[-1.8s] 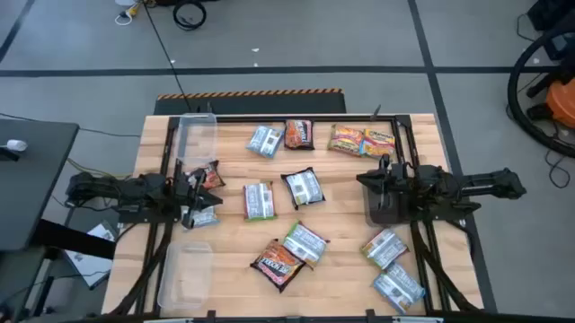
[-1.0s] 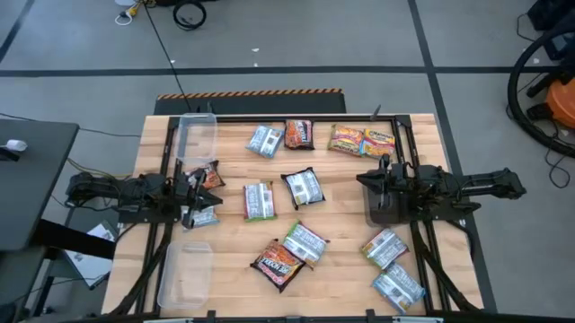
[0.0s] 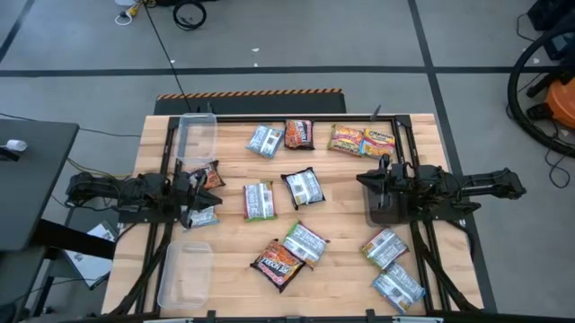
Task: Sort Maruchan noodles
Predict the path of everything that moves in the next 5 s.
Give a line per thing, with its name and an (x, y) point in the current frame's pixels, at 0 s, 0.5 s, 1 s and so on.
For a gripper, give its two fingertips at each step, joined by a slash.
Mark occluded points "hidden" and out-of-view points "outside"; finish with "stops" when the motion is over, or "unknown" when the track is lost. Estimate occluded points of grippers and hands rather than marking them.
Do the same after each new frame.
black and orange noodle packet: (206, 177) (206, 177) (206, 177) (200, 179) (201, 179) (200, 178) (199, 177) (201, 174) (211, 161) (200, 143) (202, 141)
robot's left gripper: (223, 200)/(222, 201) (222, 178)/(222, 178) (215, 172)/(215, 172) (213, 176)/(226, 183) (212, 181)/(226, 186) (208, 179)/(220, 183) (215, 182)/(216, 182) (220, 175)/(220, 175) (200, 157)/(200, 157) (190, 136)/(190, 136) (199, 132)/(200, 132)
robot's right gripper: (356, 178)/(356, 175) (356, 178)/(356, 175) (356, 178)/(356, 175) (356, 178)/(356, 175) (356, 178)/(356, 175) (356, 178)/(356, 175) (356, 178)/(356, 175) (356, 178)/(356, 175) (356, 178)/(356, 175) (357, 171)/(357, 169) (380, 146)/(380, 144)

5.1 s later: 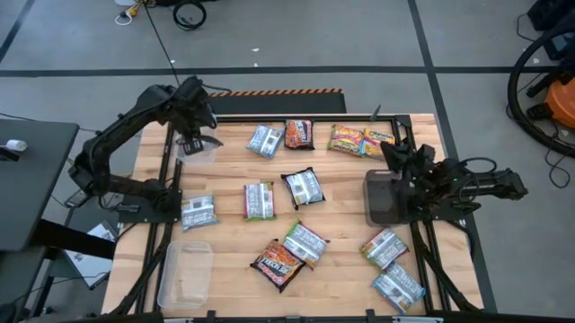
black and orange noodle packet: (203, 142) (204, 146) (206, 149) (207, 151) (199, 153) hidden hidden hidden (199, 154) stops
black and orange noodle packet: (278, 266) (278, 266) (278, 266) (278, 266) (278, 266) (278, 266) (278, 266) (278, 266) (278, 266) (278, 266) (268, 258)
robot's left gripper: (197, 136)/(197, 136) (201, 141)/(201, 142) (206, 144)/(206, 144) (200, 156)/(200, 156) (191, 149)/(192, 150) (189, 149)/(191, 153) (200, 141)/(203, 148) (225, 202)/(225, 210) (247, 248)/(247, 257) (291, 272)/(288, 282) (290, 264)/(288, 273)
robot's right gripper: (379, 144)/(379, 142) (340, 138)/(340, 137) (299, 131)/(302, 127) (292, 142)/(296, 136) (291, 145)/(295, 139) (292, 148)/(295, 142) (295, 150)/(298, 143) (308, 179)/(309, 171) (326, 206)/(327, 198) (354, 223)/(355, 215) (358, 229)/(359, 221)

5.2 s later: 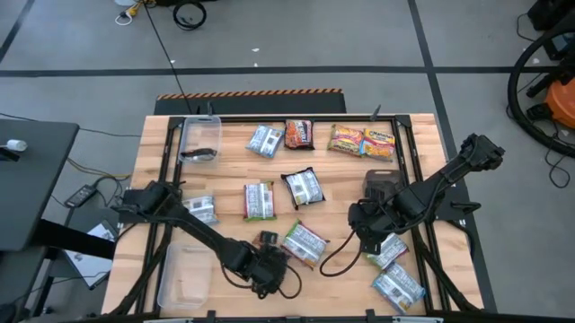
black and orange noodle packet: (263, 255) (259, 253) (254, 250) (248, 246) (242, 240) (240, 239) (240, 238) (240, 236) (241, 235) (242, 226) (231, 161)
robot's left gripper: (276, 255)/(275, 264) (263, 262)/(266, 271) (270, 261)/(275, 269) (260, 256)/(264, 264) (246, 245)/(248, 247) (255, 249)/(255, 250) (252, 243)/(260, 254) (248, 238)/(255, 247) (250, 243)/(250, 244) (252, 235)/(252, 235) (227, 153)/(227, 153)
robot's right gripper: (357, 227)/(358, 219) (351, 216)/(352, 207) (357, 215)/(356, 202) (360, 215)/(358, 202) (359, 216)/(358, 202) (357, 216)/(358, 203) (356, 219)/(357, 206) (353, 216)/(355, 203) (352, 215)/(354, 202) (346, 216)/(348, 203) (331, 203)/(333, 190)

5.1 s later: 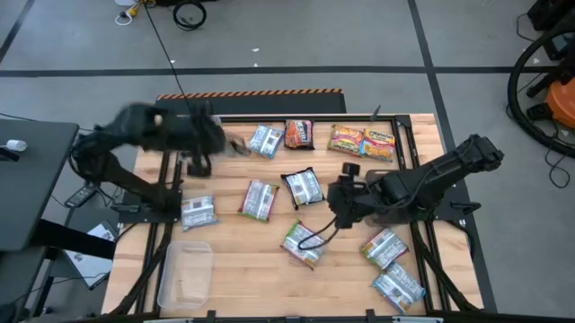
black and orange noodle packet: (228, 145) (215, 141) (205, 143) (199, 144) stops
robot's left gripper: (220, 138)/(220, 138) (202, 108)/(202, 108) (197, 129)/(197, 129) (197, 138)/(197, 138) (195, 132)/(195, 134) (191, 127)/(190, 131) (218, 144)/(219, 147) (292, 166)/(294, 169) (296, 164)/(302, 168) (295, 172)/(301, 177) (294, 181)/(298, 185)
robot's right gripper: (326, 197)/(328, 184) (304, 145)/(307, 132) (305, 133)/(308, 121) (307, 113)/(312, 101) (310, 102)/(316, 90) (313, 98)/(319, 86) (316, 106)/(321, 94) (344, 150)/(348, 138) (342, 195)/(344, 185) (335, 215)/(336, 203) (330, 212)/(331, 201)

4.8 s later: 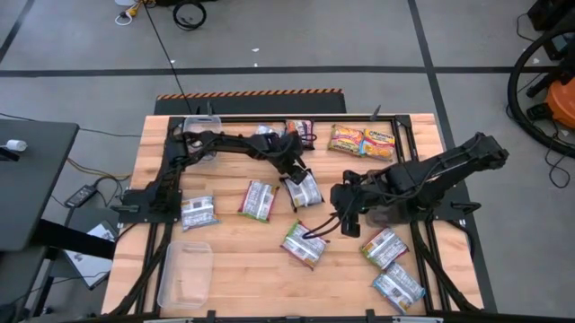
black noodle packet with white label: (302, 189) (297, 196) (257, 153) (200, 103) (201, 112) (205, 127) stops
robot's left gripper: (295, 177)/(301, 182) (293, 186)/(294, 186) (255, 143)/(255, 143) (203, 95)/(203, 95) (205, 103)/(205, 103) (205, 117)/(205, 118) (223, 118)/(228, 123) (295, 139)/(294, 150) (299, 143)/(298, 153) (286, 146)/(286, 155) (286, 152)/(287, 159)
robot's right gripper: (331, 215)/(332, 203) (332, 200)/(333, 188) (332, 177)/(335, 165) (328, 147)/(330, 136) (330, 139)/(332, 128) (329, 143)/(330, 133) (325, 142)/(328, 133) (335, 146)/(339, 136) (355, 147)/(360, 137) (357, 149)/(362, 139) (353, 162)/(358, 153)

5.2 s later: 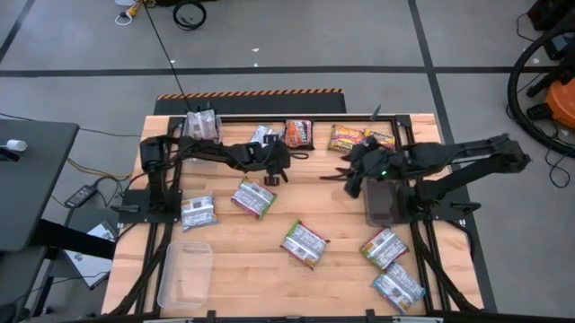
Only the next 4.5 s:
black and orange noodle packet: (299, 135) (299, 135) (299, 135) (278, 132) (251, 129) (226, 125) (208, 120) (206, 128) (203, 135) (201, 136)
robot's left gripper: (282, 153)/(282, 162) (289, 141)/(286, 155) (293, 138)/(291, 147) (295, 145)/(294, 148) (278, 130)/(278, 131) (216, 114)/(216, 114) (196, 118)/(196, 118) (189, 118)/(189, 118) (183, 127)/(183, 127) (187, 124)/(188, 127)
robot's right gripper: (336, 169)/(340, 159) (320, 175)/(325, 166) (319, 174)/(325, 165) (319, 175)/(325, 166) (322, 175)/(327, 165) (320, 152)/(325, 142) (316, 132)/(320, 121) (318, 125)/(322, 115) (301, 144)/(304, 134) (292, 153)/(296, 143)

